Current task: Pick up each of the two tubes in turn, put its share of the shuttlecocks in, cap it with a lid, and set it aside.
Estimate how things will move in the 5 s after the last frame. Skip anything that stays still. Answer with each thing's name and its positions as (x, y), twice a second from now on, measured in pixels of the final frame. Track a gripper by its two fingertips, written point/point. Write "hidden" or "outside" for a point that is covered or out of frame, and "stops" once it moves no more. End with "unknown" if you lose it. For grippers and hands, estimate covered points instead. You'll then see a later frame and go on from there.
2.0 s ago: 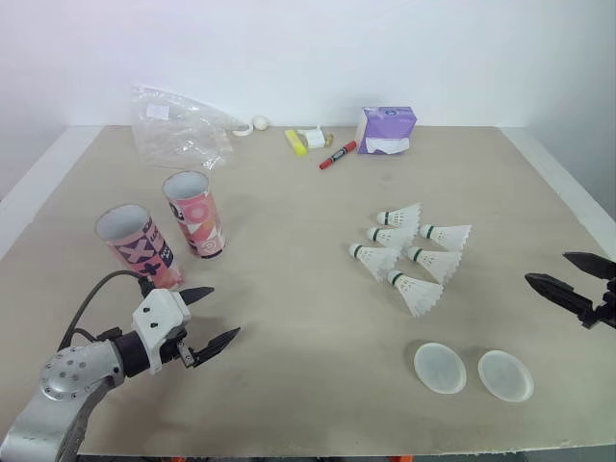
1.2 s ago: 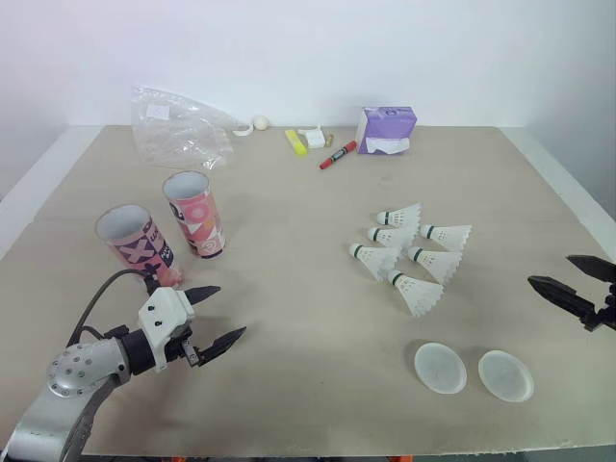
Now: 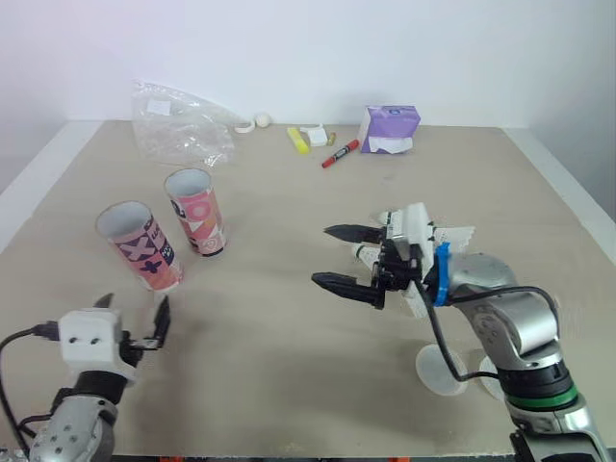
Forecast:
pink tube with navy X pattern: (140, 246) (137, 246) (135, 241) (139, 239) (143, 234) (141, 238) (160, 251) (234, 266) (295, 268) (310, 271) (313, 272)
white shuttlecock: (417, 292) (417, 292) (417, 292) (417, 292) (417, 292) (417, 292) (417, 292) (417, 292) (420, 294) (426, 297) (429, 298)
white shuttlecock: (375, 259) (375, 259) (375, 259) (375, 259) (375, 259) (375, 259) (377, 259) (378, 259) (380, 260) (386, 262) (388, 263)
left gripper: (113, 294)/(167, 295) (132, 276)/(179, 279) (128, 265)/(173, 269) (139, 255)/(183, 260) (145, 245)/(188, 249) (140, 246)/(181, 250) (156, 257)/(193, 270) (224, 272)/(246, 294) (281, 276)/(289, 299) (291, 279)/(298, 301) (293, 281)/(300, 304)
right gripper: (323, 230)/(311, 277) (309, 230)/(296, 276) (311, 229)/(297, 274) (313, 230)/(299, 273) (316, 230)/(302, 274) (317, 232)/(303, 276) (321, 242)/(307, 288) (346, 255)/(328, 303) (392, 268)/(364, 307) (432, 279)/(392, 300) (434, 295)/(391, 302)

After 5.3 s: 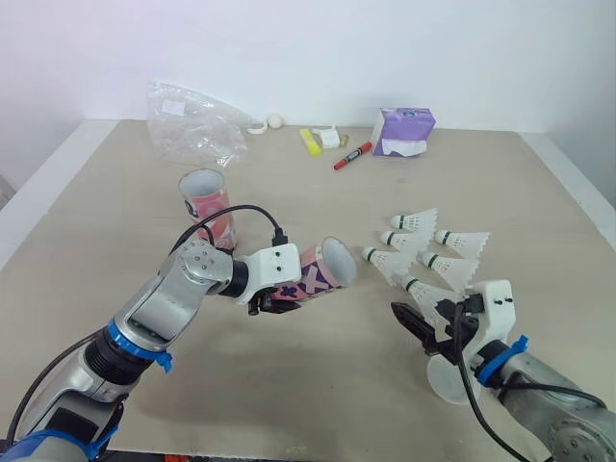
white shuttlecock: (430, 298) (417, 282) (405, 266) (392, 249) hidden hidden hidden hidden hidden hidden hidden
white shuttlecock: (389, 264) (391, 265) (394, 266) (397, 267) (397, 267) (397, 267) (397, 266) (397, 265) (402, 252) (395, 240) (371, 253)
translucent white round lid: (453, 377) (457, 380) (460, 382) (463, 384) stops
right gripper: (435, 304)/(391, 304) (422, 290)/(390, 292) (409, 276)/(389, 279) (397, 262)/(388, 267) (408, 268)/(389, 272) (420, 273)/(391, 278) (426, 277)/(391, 281) (411, 269)/(387, 271) (405, 255)/(391, 256) (395, 250)/(385, 254) (399, 260)/(379, 271)

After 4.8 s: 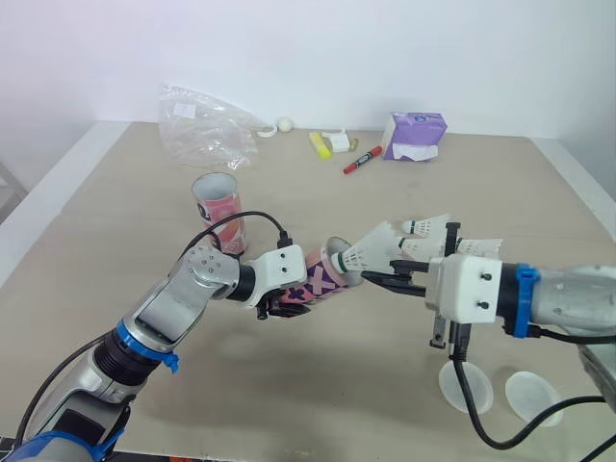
white shuttlecock: hidden hidden (463, 274) (463, 274) (449, 271) (414, 262) (379, 253) (363, 258) (351, 266) (345, 270) hidden
right gripper: (375, 265)/(361, 273) (436, 253)/(407, 269) (476, 257)/(439, 272) (476, 275)/(440, 280) (452, 276)/(422, 278) (419, 270)/(395, 276) (385, 264)/(368, 274) (382, 256)/(371, 266) (386, 248)/(380, 257) (366, 253)/(364, 260) (322, 267)/(321, 273)

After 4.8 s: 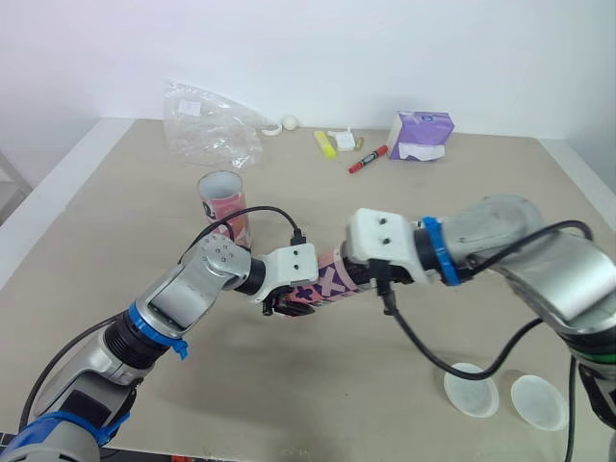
pink tube with navy X pattern: (329, 277) (314, 275) (325, 275) (327, 275) (328, 275) (324, 275) (315, 274) (316, 274) (329, 274) (343, 280) (356, 285)
white shuttlecock: hidden hidden (342, 268) (339, 268) (340, 268) hidden hidden hidden (341, 267) (352, 271) (363, 275)
translucent white round lid: (471, 390) (454, 376) (467, 386) (472, 390) (472, 390) (465, 384) (455, 378) (455, 379) (468, 387) (472, 390) (477, 392)
left gripper: (309, 287)/(316, 311) (299, 283)/(307, 306) (306, 285)/(314, 308) (308, 285)/(316, 309) (308, 285)/(316, 310) (305, 284)/(313, 308) (299, 283)/(306, 305) (298, 282)/(305, 306) (310, 285)/(318, 309) (332, 288)/(342, 315) (354, 291)/(367, 320)
right gripper: (332, 267)/(331, 272) (307, 269)/(306, 274) (346, 252)/(345, 258) (380, 254)/(379, 260) (362, 258)/(361, 264) (329, 263)/(328, 269) (313, 267)/(312, 272) (315, 265)/(315, 271) (347, 264)/(347, 269) (392, 287)/(391, 293) (437, 310)/(435, 316)

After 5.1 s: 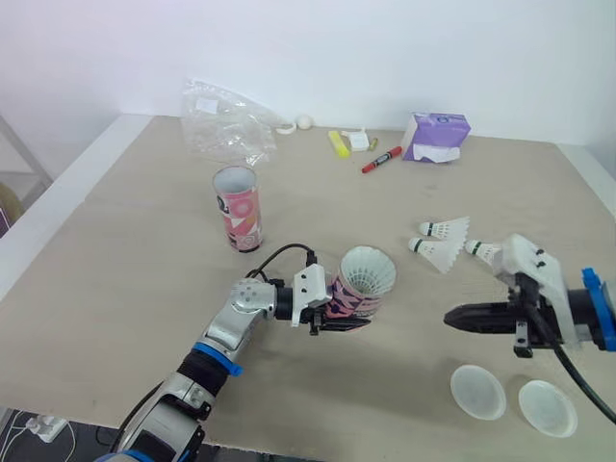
pink tube with navy X pattern: (359, 286) (367, 298) (368, 301) stops
white shuttlecock: (365, 276) (371, 285) (373, 288) (373, 288) (373, 287) (373, 287) hidden hidden hidden hidden hidden
translucent white round lid: (477, 393) (477, 392) (475, 391) (474, 390) (468, 358) (434, 299) (378, 276) stops
left gripper: (358, 292)/(372, 321) (365, 304)/(377, 335) stops
right gripper: (446, 315)/(444, 320) (481, 341)/(475, 362) (487, 340)/(474, 384) (480, 356)/(469, 384) (467, 332)/(463, 339) (428, 269)/(425, 276) (367, 248)/(366, 255) (370, 250)/(369, 257) (374, 252)/(373, 259) (375, 223)/(380, 261) (375, 261)/(373, 268)

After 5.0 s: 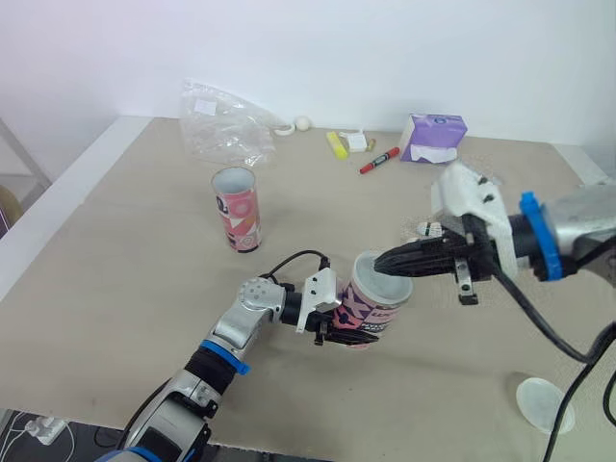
pink tube with navy X pattern: (372, 301) (371, 301) (367, 300) (366, 300) (365, 301) (365, 302) (365, 303) (356, 301) (349, 295) stops
translucent white round lid: (382, 277) (380, 279) (377, 279) (375, 278) (374, 280) (373, 281) (372, 283) (362, 279) (354, 270) stops
left gripper: (368, 307)/(379, 338) (368, 307)/(378, 338) (366, 306)/(377, 337) (366, 306)/(376, 336) (365, 307)/(376, 337) (365, 307)/(376, 338) (365, 308)/(375, 340) (358, 305)/(369, 336) (352, 300)/(364, 330) stops
right gripper: (375, 261)/(373, 268) (372, 269)/(371, 276) (364, 271)/(363, 278) (360, 271)/(359, 278) (358, 273)/(358, 280) (358, 276)/(357, 282) (357, 278)/(356, 284) (350, 274)/(348, 281) (341, 265)/(340, 271) (338, 259)/(337, 265) (339, 260)/(338, 266)

